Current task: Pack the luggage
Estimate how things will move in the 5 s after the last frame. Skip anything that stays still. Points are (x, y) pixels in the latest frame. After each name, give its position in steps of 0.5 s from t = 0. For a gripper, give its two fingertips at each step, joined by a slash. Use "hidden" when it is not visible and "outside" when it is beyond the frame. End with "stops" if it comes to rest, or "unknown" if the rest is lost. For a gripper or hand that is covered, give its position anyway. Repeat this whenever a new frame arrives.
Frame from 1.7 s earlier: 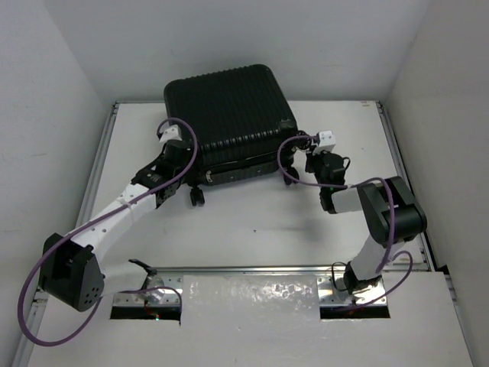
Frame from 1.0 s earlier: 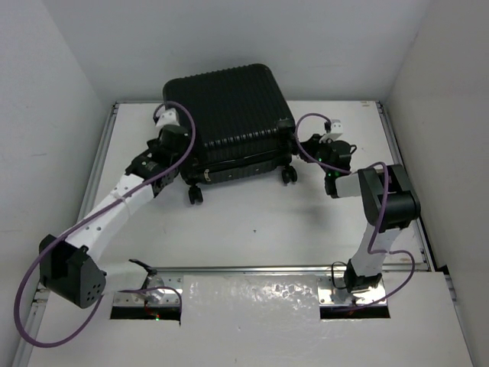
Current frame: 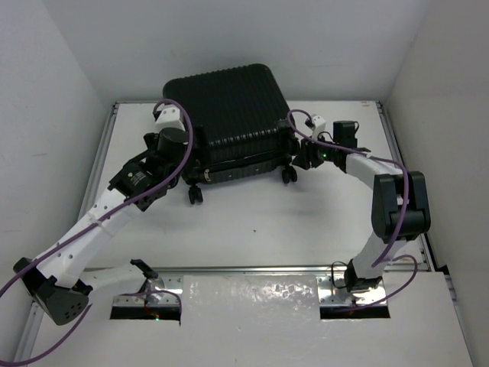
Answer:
black hard-shell suitcase: (228, 124) (228, 124) (227, 123) (228, 120) (228, 117) (218, 119) (182, 128) (141, 138) stops
robot's left gripper: (174, 152)/(204, 147) (174, 160)/(204, 157) (177, 160)/(207, 158) (192, 163)/(221, 161) (201, 162)/(228, 160) (191, 163)/(218, 164) (185, 127)/(218, 120) (160, 159)/(193, 152) (167, 170)/(199, 174) (146, 171)/(179, 171) (76, 174)/(104, 153)
robot's right gripper: (294, 161)/(299, 158) (292, 154)/(295, 152) (294, 151)/(294, 151) (301, 133)/(301, 133) (293, 124)/(293, 124) (291, 130)/(291, 130) (222, 174)/(222, 174) (202, 185)/(203, 185) (194, 170)/(208, 162) (212, 184)/(226, 178) (203, 177)/(216, 172)

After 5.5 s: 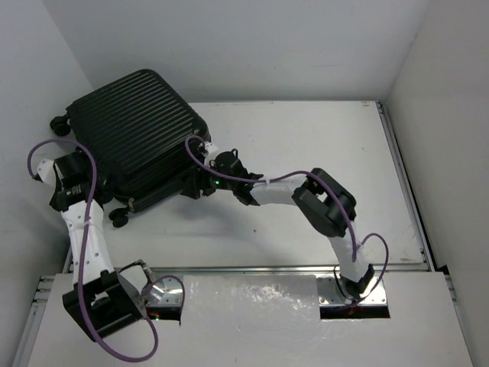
black hard-shell suitcase: (138, 140) (150, 132) (157, 127) (158, 126) (159, 126) (160, 125) (160, 125) (163, 116) (166, 108) stops
robot's left gripper: (86, 203)/(98, 176) (122, 188)/(135, 169) (149, 168)/(168, 157) (158, 166)/(175, 157) (170, 158)/(170, 158) (168, 176)/(182, 171) (170, 175)/(182, 169) (176, 172)/(176, 172) (174, 166)/(188, 160) (206, 135)/(226, 129) (209, 133)/(219, 131)
robot's right gripper: (183, 190)/(192, 185) (210, 160)/(219, 159) (211, 169)/(222, 165) (196, 185)/(207, 180) (189, 184)/(199, 178) (193, 177)/(193, 177) (196, 175)/(196, 175) (213, 151)/(213, 151) (228, 130)/(228, 130) stops

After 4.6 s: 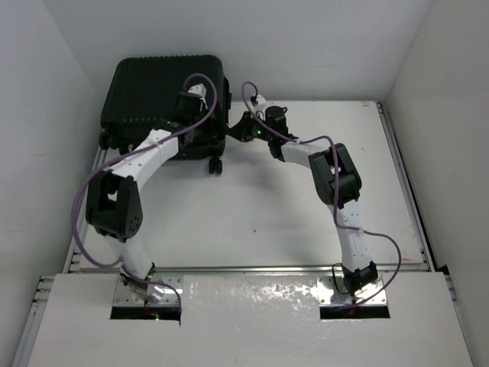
black hard-shell suitcase: (166, 108) (166, 108) (166, 114) (170, 125) (175, 135) (176, 141) stops
robot's left gripper: (206, 134)/(226, 129) (210, 132)/(219, 131) (209, 141)/(218, 140) (209, 157)/(219, 156) (212, 171)/(222, 171) (214, 180)/(224, 181) (215, 182)/(224, 183) stops
robot's right gripper: (228, 132)/(228, 132) (228, 132)/(228, 132) (230, 138)/(230, 138) (231, 152)/(231, 152) (244, 138)/(244, 138) (251, 155)/(257, 155) (243, 185)/(248, 178) (237, 184)/(243, 175) (237, 179)/(237, 179) (241, 173)/(241, 173) (250, 144)/(250, 144)

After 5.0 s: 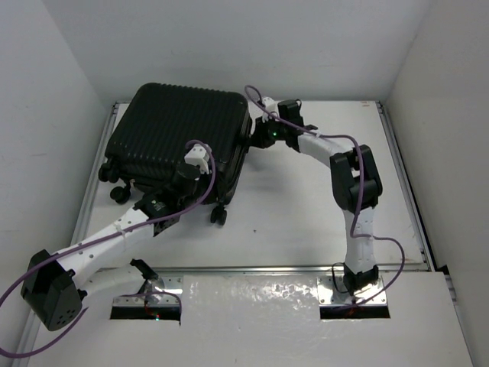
black hard-shell suitcase: (178, 143) (179, 143) (180, 145) (180, 145) (192, 148) (216, 158) (241, 167) (239, 146) stops
robot's left gripper: (216, 185)/(225, 186) (217, 186)/(226, 187) (197, 163)/(227, 164) (99, 117)/(118, 97) (122, 124)/(139, 109) (220, 118)/(241, 117) (121, 91)/(144, 70) (137, 174)/(156, 152) (160, 167)/(175, 145) (170, 163)/(176, 153) (170, 160)/(176, 151)
robot's right gripper: (251, 141)/(251, 141) (255, 113)/(256, 113) (255, 129)/(259, 128) (257, 149)/(277, 148) (238, 191)/(257, 185) (230, 280)/(236, 258) (207, 261)/(218, 238) (218, 213)/(235, 193) (262, 220)/(284, 207) (275, 207)/(290, 200) (270, 209)/(273, 207)

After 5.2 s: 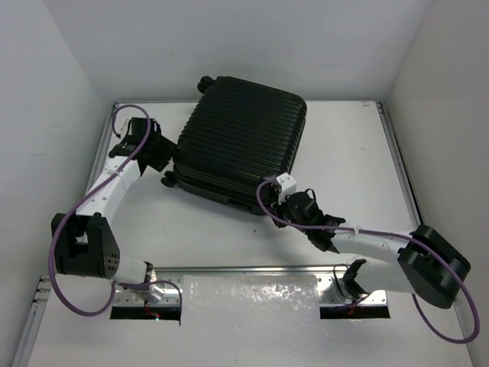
black hard-shell suitcase: (239, 144) (241, 143) (244, 136) (245, 126) (240, 117) stops
robot's left gripper: (170, 159)/(176, 150) (171, 159)/(177, 150) (175, 157)/(180, 147) (179, 147)/(184, 138) (173, 134)/(178, 125) (170, 133)/(176, 123) (169, 132)/(175, 123) (168, 132)/(174, 123) (168, 132)/(174, 123) (170, 131)/(176, 122) (154, 111)/(171, 95)
robot's right gripper: (269, 209)/(270, 208) (275, 204)/(276, 204) (289, 194)/(290, 194) (295, 176)/(295, 176) (297, 132)/(297, 132) (283, 176)/(294, 169) (272, 171)/(273, 170) (278, 164)/(278, 164) (291, 127)/(291, 127) (293, 117)/(297, 118) (289, 136)/(295, 139)

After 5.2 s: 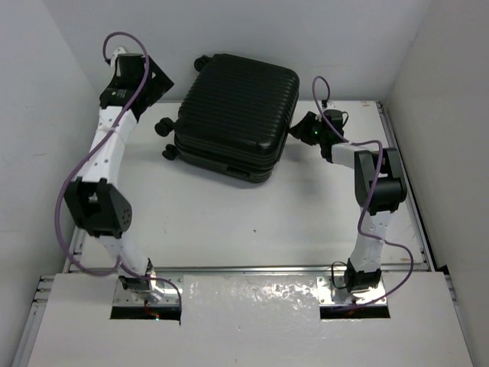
black hard-shell suitcase: (236, 118) (236, 118) (226, 120) (179, 134) (165, 138) (164, 137) (164, 136) (164, 136) (164, 135) (165, 133) (167, 130)
robot's left gripper: (147, 101)/(165, 84) (157, 123)/(177, 109) (163, 164)/(184, 151) (123, 168)/(147, 149) (100, 174)/(117, 149) (95, 191)/(110, 167) (148, 212)/(159, 187) (161, 209)/(166, 185) (164, 204)/(164, 186) (168, 185)/(168, 183) (172, 181)/(172, 180)
robot's right gripper: (290, 130)/(296, 133) (287, 124)/(291, 126) (286, 134)/(286, 134) (215, 199)/(230, 199) (239, 184)/(263, 178) (235, 186)/(256, 175) (237, 189)/(258, 179) (239, 193)/(259, 182) (234, 196)/(253, 184) (214, 190)/(229, 182) (214, 172)/(222, 169)

